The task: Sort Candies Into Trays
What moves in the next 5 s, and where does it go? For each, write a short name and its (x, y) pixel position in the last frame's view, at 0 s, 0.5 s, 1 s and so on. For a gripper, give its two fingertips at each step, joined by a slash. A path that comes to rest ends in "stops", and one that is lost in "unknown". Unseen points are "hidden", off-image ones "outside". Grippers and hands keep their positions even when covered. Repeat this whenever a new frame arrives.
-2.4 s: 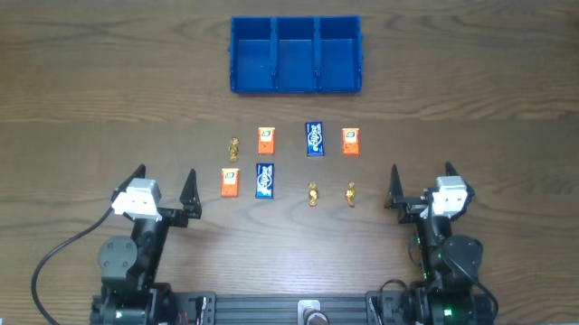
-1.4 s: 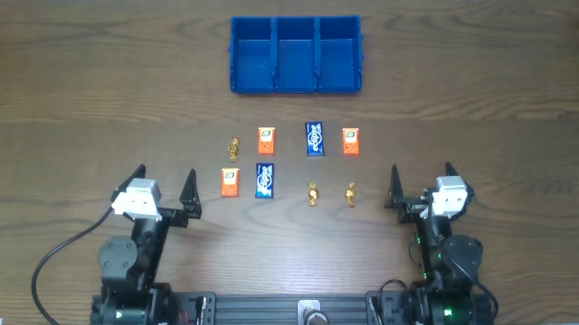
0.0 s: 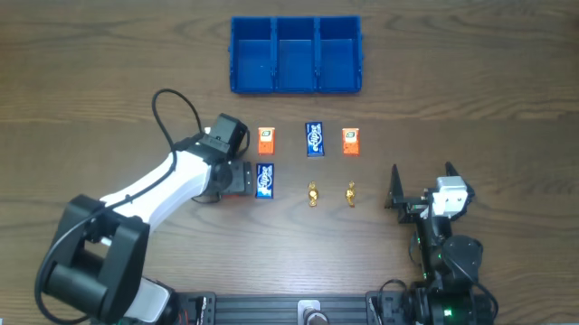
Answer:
orange Tic Tac box: (230, 182) (240, 116) (250, 49) (253, 46) (252, 68) (252, 72) stops
orange Tic Tac box: (266, 141) (266, 141) (266, 141) (266, 141) (266, 141) hidden hidden hidden hidden hidden (255, 75)
robot's left gripper: (217, 178)/(251, 177) (233, 165)/(246, 165) (247, 14)/(263, 12) (254, 35)/(268, 34) (242, 31)/(280, 29) (261, 127)/(296, 128) (261, 143)/(285, 143) (270, 123)/(283, 122) (247, 18)/(263, 17) (251, 43)/(265, 43) (254, 42)/(285, 41)

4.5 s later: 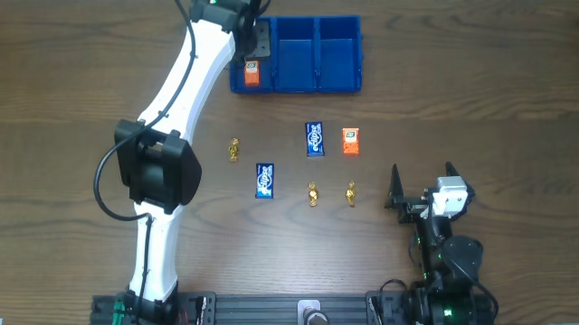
orange Tic Tac box: (350, 141) (350, 141) (350, 141) (350, 137) (349, 134) (325, 117) (284, 91) (252, 70) stops
robot's left gripper: (251, 43)/(265, 43) (254, 42)/(285, 41) (356, 122)/(387, 123) (344, 139)/(372, 138) (352, 140)/(364, 139) (282, 16)/(299, 14) (250, 42)/(264, 42) (239, 41)/(271, 41) (159, 17)/(210, 17) (122, 130)/(176, 138) (156, 160)/(203, 169)

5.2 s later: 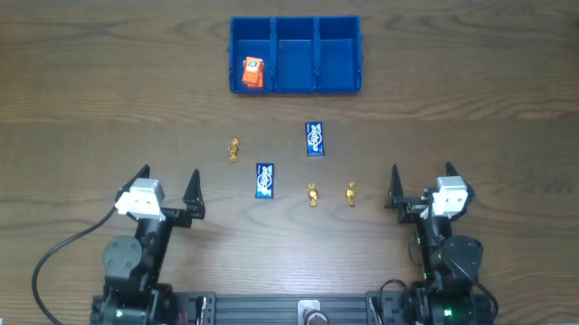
robot's right gripper: (396, 166)/(445, 163) (396, 166)/(445, 163) (396, 156)/(443, 156) (317, 118)/(362, 114) (248, 177)/(289, 172) (251, 179)/(282, 179) (266, 179)/(277, 178) (301, 5)/(316, 6) (288, 41)/(300, 40) (281, 46)/(314, 45) (287, 82)/(327, 78)

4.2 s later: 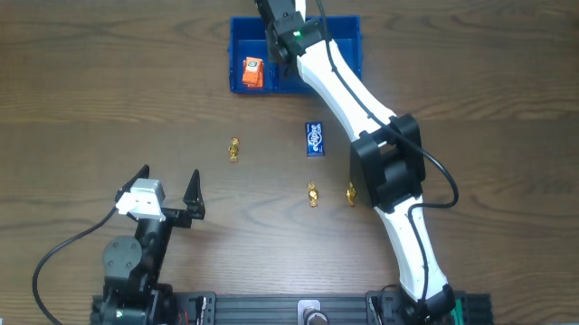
blue Eclipse gum pack: (314, 139) (314, 139) (314, 139) (314, 139) hidden hidden hidden (291, 61) (287, 70) stops
robot's right gripper: (287, 42)/(299, 42) (293, 52)/(331, 51) (297, 137)/(334, 134) (298, 141)/(330, 140) (308, 143)/(321, 143) (296, 36)/(312, 36) (293, 42)/(306, 42) (287, 47)/(307, 47) (257, 55)/(292, 51) (219, 134)/(252, 125) (225, 155)/(253, 149)

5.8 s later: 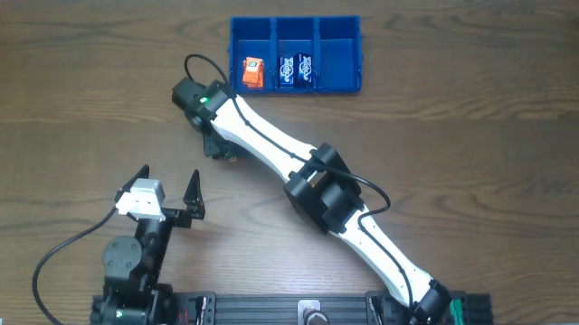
gold-wrapped candy: (233, 150) hidden hidden hidden (344, 58) hidden (344, 58) stops
gold-wrapped candy: hidden hidden hidden (312, 194) (312, 194) (312, 194) (312, 194) (312, 194) (312, 194) (321, 179) hidden
robot's right gripper: (232, 154)/(242, 153) (239, 132)/(245, 131) (338, 31)/(344, 31) (332, 42)/(352, 42) (313, 27)/(345, 26) (307, 151)/(338, 149) (303, 192)/(331, 191) (304, 193)/(322, 193) (311, 195)/(318, 195) (326, 145)/(333, 145) (350, 30)/(357, 30)

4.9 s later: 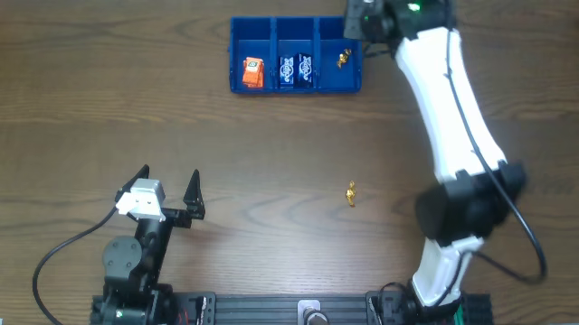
gold-wrapped candy: hidden (339, 66) (334, 82) stops
gold-wrapped candy: (350, 194) (350, 194) (350, 194) (351, 194) (352, 193) (353, 192) (355, 189) hidden (334, 72) stops
robot's right gripper: (355, 20)/(363, 21) (335, 39)/(356, 39) (353, 62)/(386, 63) (341, 185)/(367, 185) (342, 194)/(363, 195) (349, 194)/(356, 194) (349, 161)/(356, 161) (343, 25)/(350, 25) (331, 35)/(357, 35) outside (441, 44)/(494, 49)

